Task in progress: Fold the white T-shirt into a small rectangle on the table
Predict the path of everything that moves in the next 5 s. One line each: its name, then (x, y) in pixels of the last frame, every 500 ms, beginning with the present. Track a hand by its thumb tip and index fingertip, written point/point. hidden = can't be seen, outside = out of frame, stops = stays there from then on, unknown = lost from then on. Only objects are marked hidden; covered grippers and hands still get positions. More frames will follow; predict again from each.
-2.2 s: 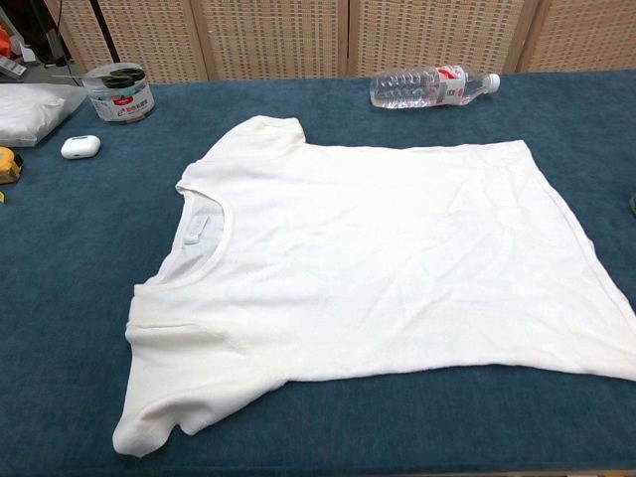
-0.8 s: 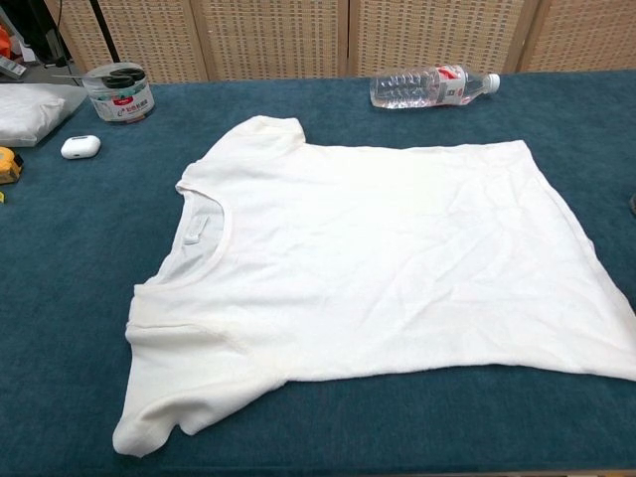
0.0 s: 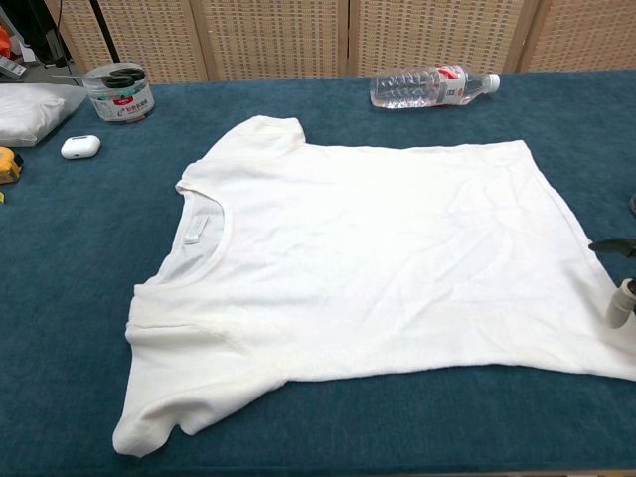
white T-shirt: (360, 270) (360, 270) (360, 269) (359, 268) (359, 267) (358, 266) (357, 264) (355, 262) (340, 281) (325, 319) (324, 324)
left robot hand: outside outside outside outside (61, 440)/(116, 380) (116, 443)/(156, 395) (140, 402)/(153, 395) (117, 378)/(126, 376) (42, 403)/(56, 396) (0, 463)/(5, 453) (11, 410)/(18, 402)
right robot hand: (634, 386)/(613, 325) (633, 355)/(614, 329) (632, 336)/(624, 325) (634, 329)/(629, 320) (634, 324)/(633, 316) (634, 318)/(631, 307) (634, 306)/(617, 291) (634, 303)/(624, 293) (634, 343)/(634, 330) (634, 402)/(634, 387) (634, 388)/(634, 373)

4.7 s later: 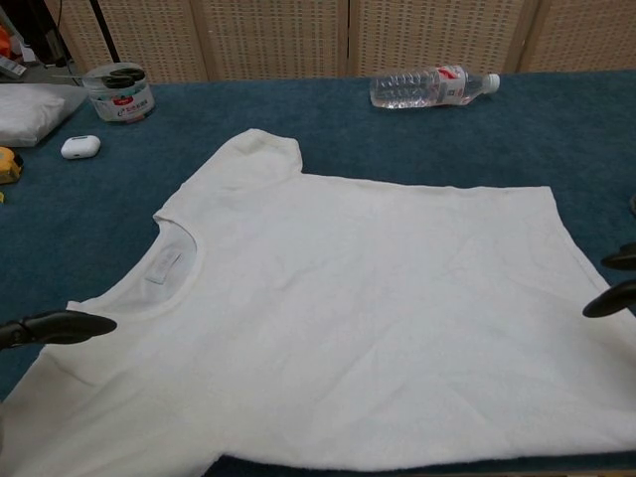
white T-shirt: (324, 331) (324, 320) (355, 252) (378, 227) (381, 222) (379, 220) stops
left robot hand: (0, 475)/(0, 463) (18, 366)/(30, 361) (130, 181)/(140, 172) (193, 142)/(200, 134) (218, 133)/(222, 125) (225, 125)/(228, 117) (221, 122)/(224, 114) (218, 122)/(223, 108) (220, 113)/(234, 77) (205, 125)/(231, 72) (168, 155)/(208, 93)
right robot hand: (634, 422)/(634, 407) (634, 366)/(633, 351) (607, 215)/(600, 202) (585, 180)/(578, 169) (592, 203)/(559, 126) outside outside outside outside outside outside

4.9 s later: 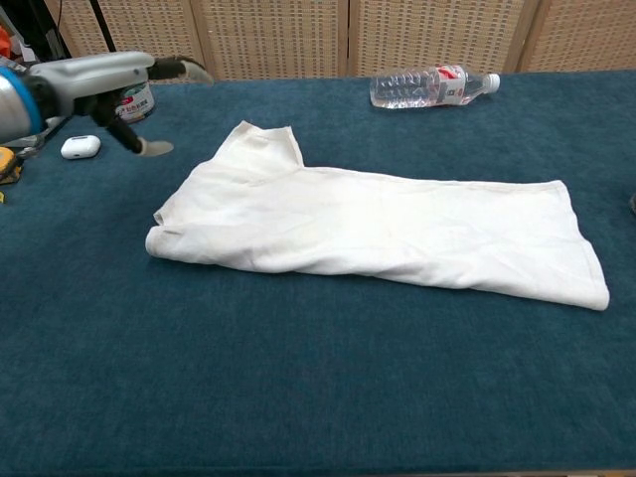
white T-shirt: (375, 222) (375, 222) (375, 222) (375, 222) (375, 222) (375, 222) (357, 222) (277, 219) (173, 213) (131, 213) (104, 212)
left robot hand: (172, 147)/(212, 81) (151, 185)/(193, 141) (140, 217)/(184, 187) (156, 222)/(194, 196) (166, 222)/(195, 203) (172, 209)/(192, 204) (149, 193)/(164, 192) (70, 170)/(84, 165) outside outside outside

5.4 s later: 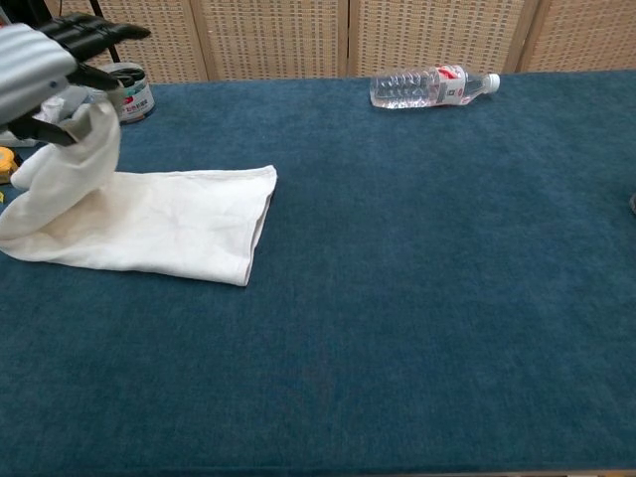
white T-shirt: (131, 210) (149, 218) (159, 222) stops
left robot hand: (102, 118)/(117, 115) (172, 170)/(187, 167) (220, 193)/(235, 190) (217, 178)/(252, 123) (202, 172)/(257, 66) (195, 222)/(255, 126) (203, 225)/(263, 130) (138, 150)/(182, 83) (128, 137)/(145, 125) (138, 164)/(159, 149) (139, 171)/(153, 160)

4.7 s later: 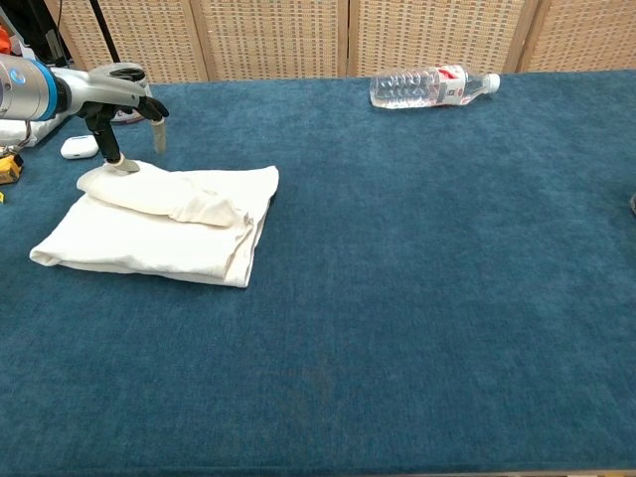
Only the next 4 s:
white T-shirt: (161, 223) (161, 224) (161, 224) (161, 223) (160, 218) (164, 213) stops
left robot hand: (139, 168)/(160, 152) (139, 173)/(148, 165) (140, 169)/(144, 166) (138, 163)/(143, 162) (148, 143)/(154, 142) (194, 120)/(204, 121) (243, 120)/(253, 124) (240, 144)/(279, 100) (206, 110)/(247, 28)

